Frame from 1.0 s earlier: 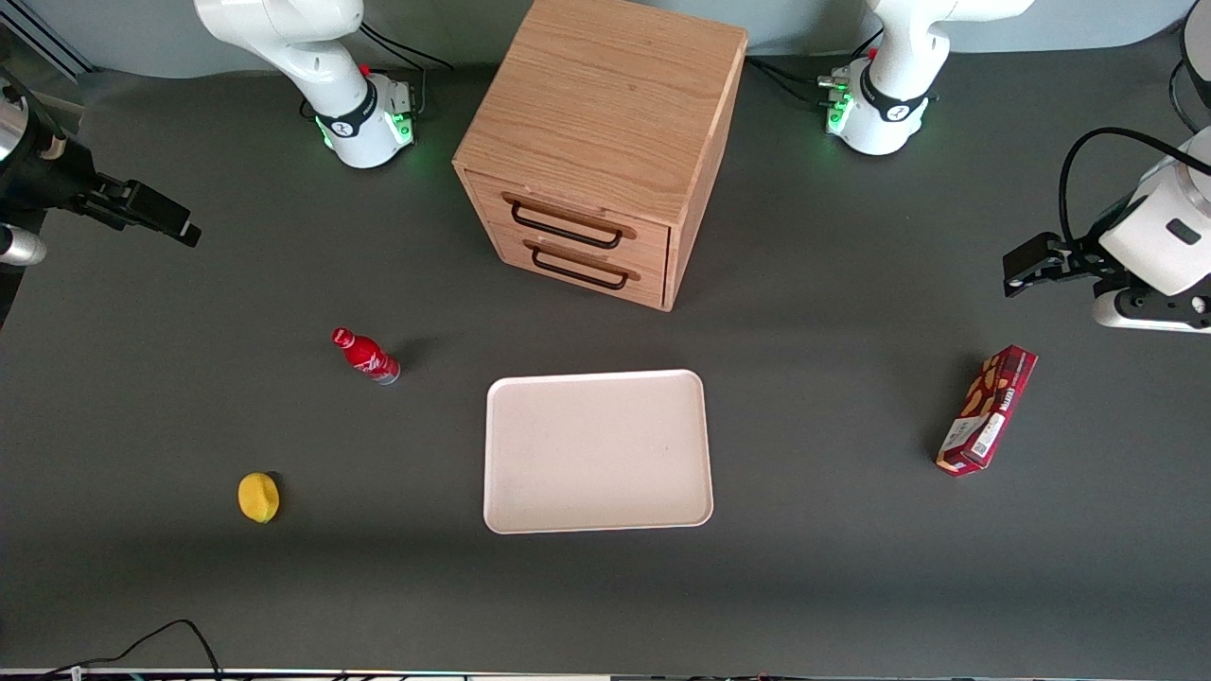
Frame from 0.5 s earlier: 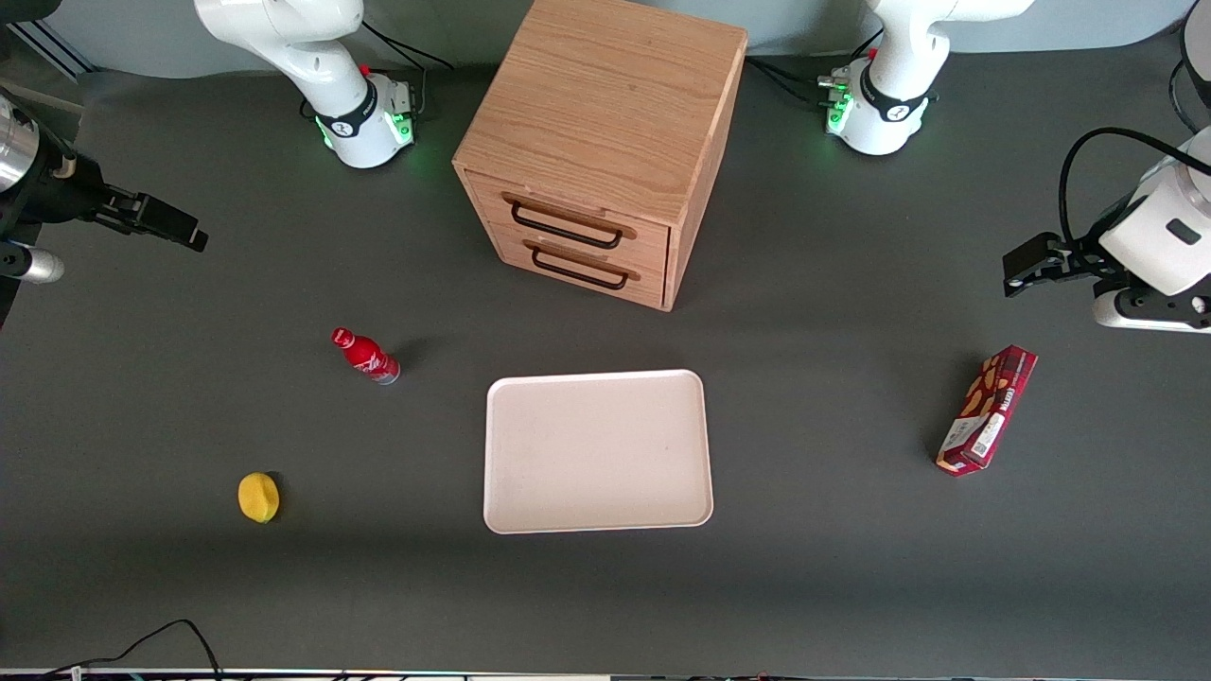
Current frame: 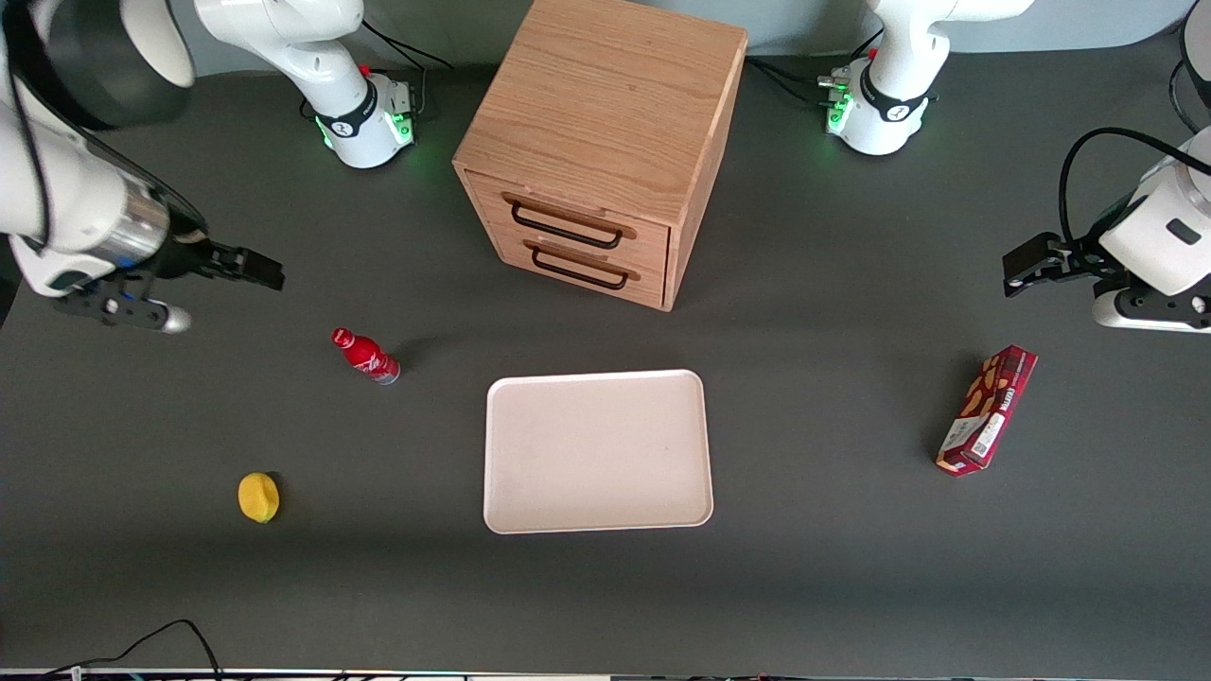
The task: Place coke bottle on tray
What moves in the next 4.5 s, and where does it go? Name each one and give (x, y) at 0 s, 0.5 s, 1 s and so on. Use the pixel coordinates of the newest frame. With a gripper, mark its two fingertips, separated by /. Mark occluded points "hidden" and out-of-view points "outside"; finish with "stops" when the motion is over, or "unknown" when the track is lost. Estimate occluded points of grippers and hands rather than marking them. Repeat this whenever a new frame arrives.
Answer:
red coke bottle: (369, 358) (369, 358) (369, 358) (358, 355) (299, 336) (349, 376) (460, 456) (504, 490) (511, 496) (515, 499)
gripper: (218, 273)/(280, 284) (304, 335)/(354, 344) (336, 338)/(365, 344) (339, 339)/(356, 342) (241, 296)/(263, 300) (306, 352)/(327, 359) (437, 449)/(453, 462) (494, 476)/(508, 489) (462, 454)/(504, 492) (271, 308)/(340, 335)

